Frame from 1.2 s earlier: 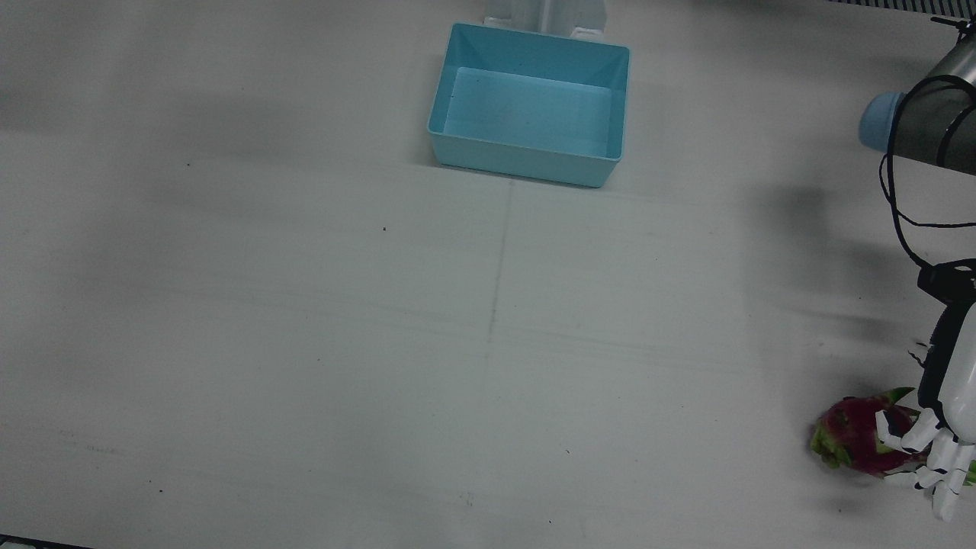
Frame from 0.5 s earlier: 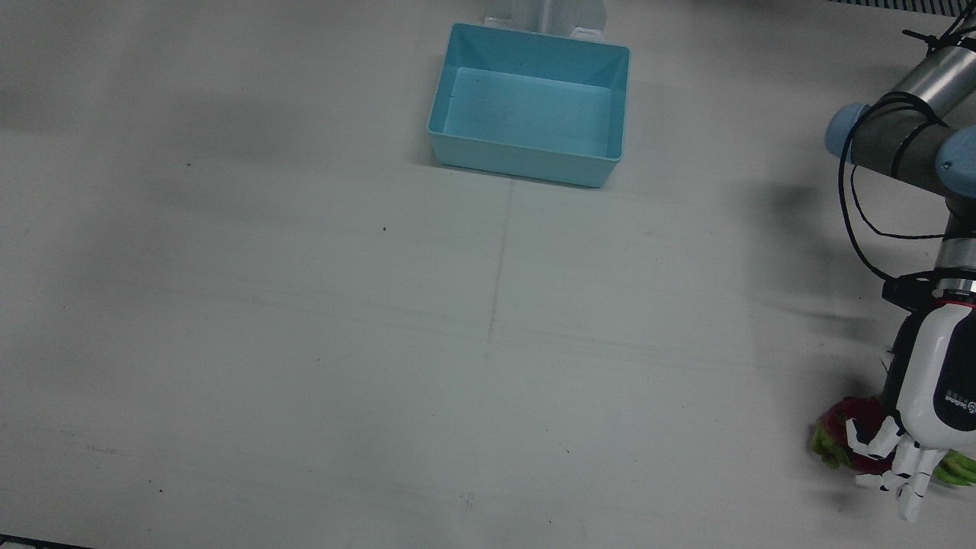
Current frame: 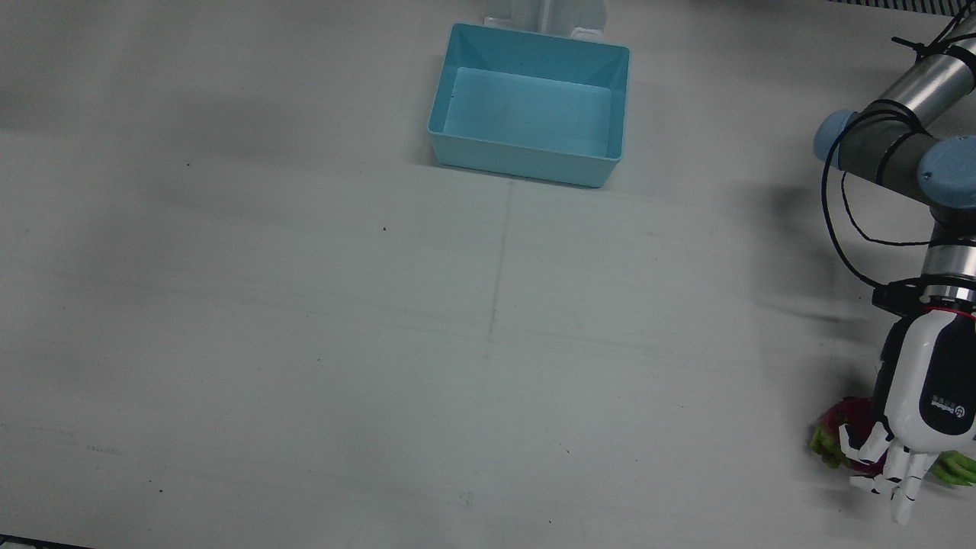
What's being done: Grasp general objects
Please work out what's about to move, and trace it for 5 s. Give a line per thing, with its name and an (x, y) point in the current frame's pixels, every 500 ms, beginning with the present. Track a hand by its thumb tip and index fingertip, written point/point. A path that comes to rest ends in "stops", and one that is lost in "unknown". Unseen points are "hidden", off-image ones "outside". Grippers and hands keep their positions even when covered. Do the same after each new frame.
red dragon fruit with green leaves: (881, 438) (885, 439) (890, 438) (900, 435) (913, 429) (902, 412) (848, 359) (795, 307) (701, 238) (631, 184) (578, 129)
five-fingered robot hand: (906, 403)/(900, 523) (909, 404)/(903, 526) (910, 403)/(905, 524) (906, 389)/(913, 508) (889, 362)/(936, 475) (882, 350)/(915, 455) (846, 319)/(837, 391) (810, 288)/(759, 327) (719, 225)/(660, 246) (650, 172)/(590, 182) (595, 121)/(535, 120)

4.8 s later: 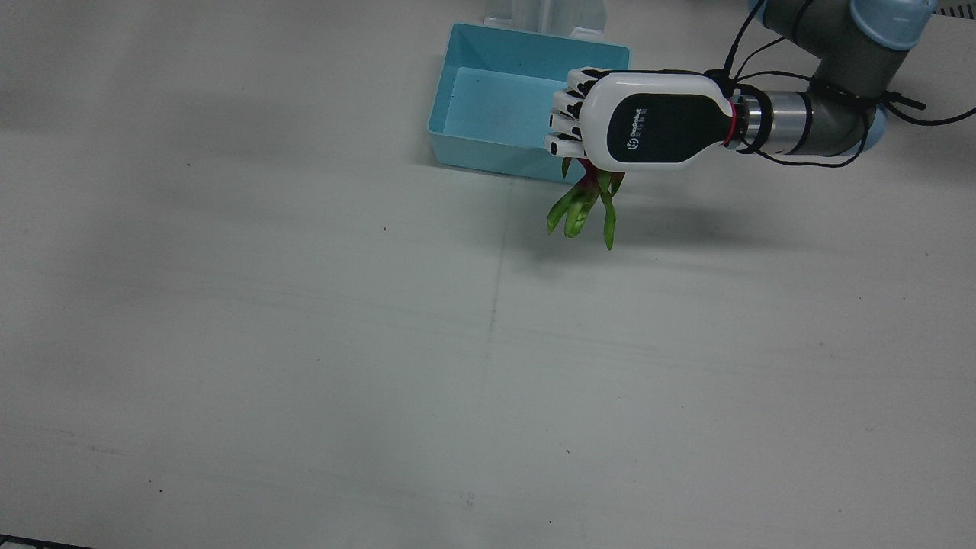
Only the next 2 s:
red dragon fruit with green leaves: (596, 156) (557, 99) (565, 99) (572, 98) (578, 98)
five-fingered robot hand: (615, 143)/(555, 148) (574, 93)/(513, 85) (581, 74)/(523, 58) (588, 55)/(533, 32) (593, 41)/(540, 12)

